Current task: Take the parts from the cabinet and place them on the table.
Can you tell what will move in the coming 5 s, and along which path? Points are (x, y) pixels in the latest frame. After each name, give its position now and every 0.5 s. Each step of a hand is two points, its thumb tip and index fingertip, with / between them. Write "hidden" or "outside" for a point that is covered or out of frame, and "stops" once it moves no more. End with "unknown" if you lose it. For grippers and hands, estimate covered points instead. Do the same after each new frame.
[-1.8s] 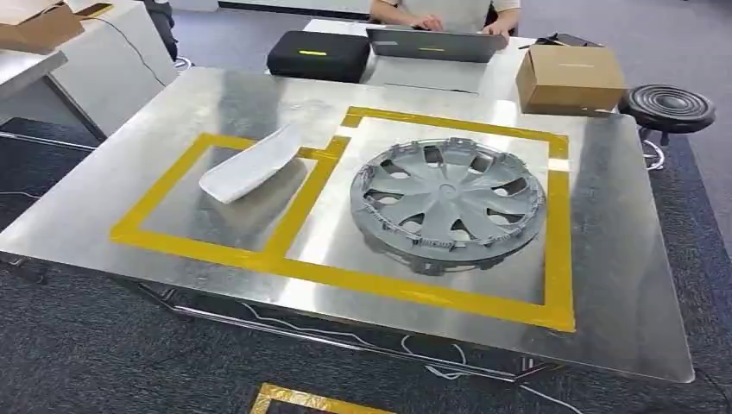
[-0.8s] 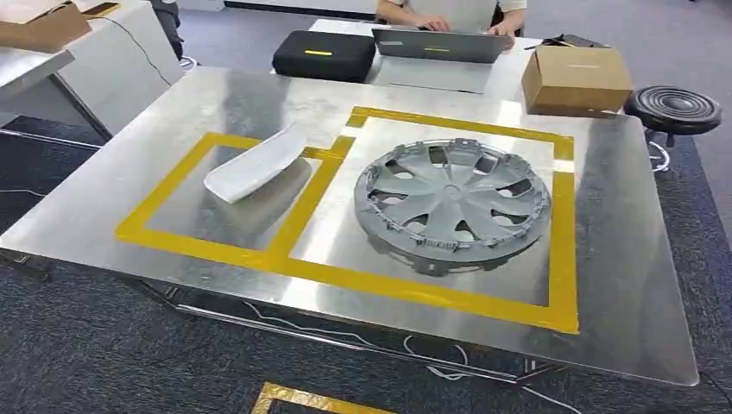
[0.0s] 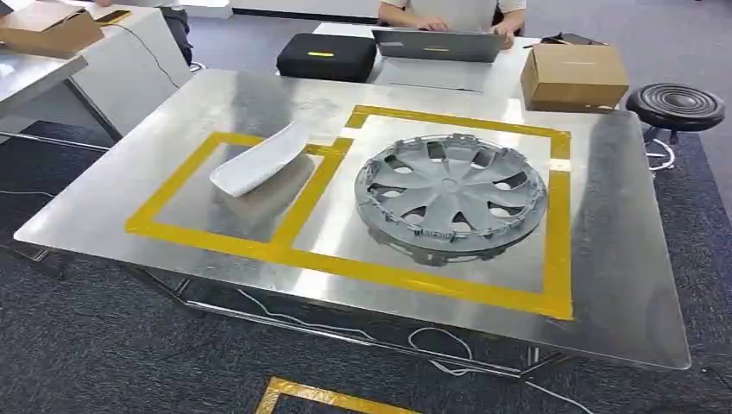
seated person's left hand: (441, 24)/(444, 31) (435, 15)/(438, 19) (436, 10)/(438, 15) (438, 1)/(440, 5) outside outside outside outside outside outside outside
seated person's right hand: (489, 31)/(496, 34) (482, 19)/(488, 23) (483, 15)/(489, 18) (483, 3)/(489, 7) outside outside outside outside outside outside outside

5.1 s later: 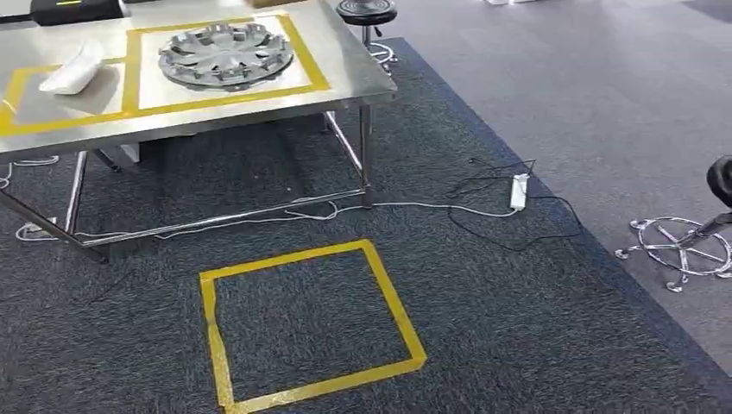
standing person's left hand: outside outside outside outside outside (654, 16)/(646, 19) (541, 10)/(534, 13) (434, 3)/(429, 6) (336, 5)/(331, 10) (215, 13)/(210, 17) (84, 19)/(78, 23)
standing person's right hand: outside outside outside outside outside outside (679, 25)/(680, 31) (564, 7)/(566, 11) (456, 3)/(459, 8) (338, 3)/(340, 8) outside

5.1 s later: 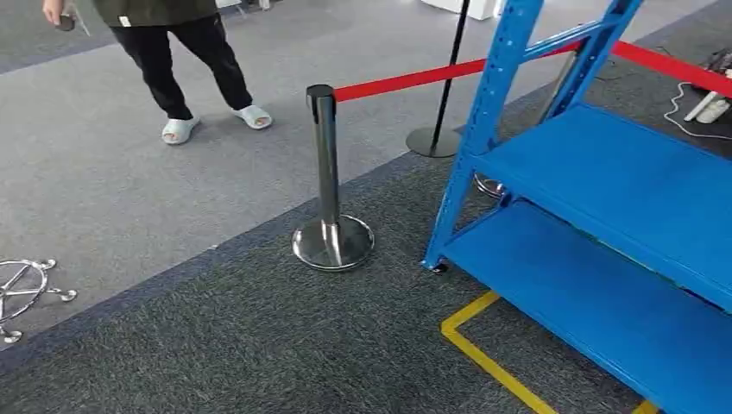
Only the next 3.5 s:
standing person's right hand: outside (121, 8)/(130, 15) (13, 30)/(23, 37) outside outside outside outside outside

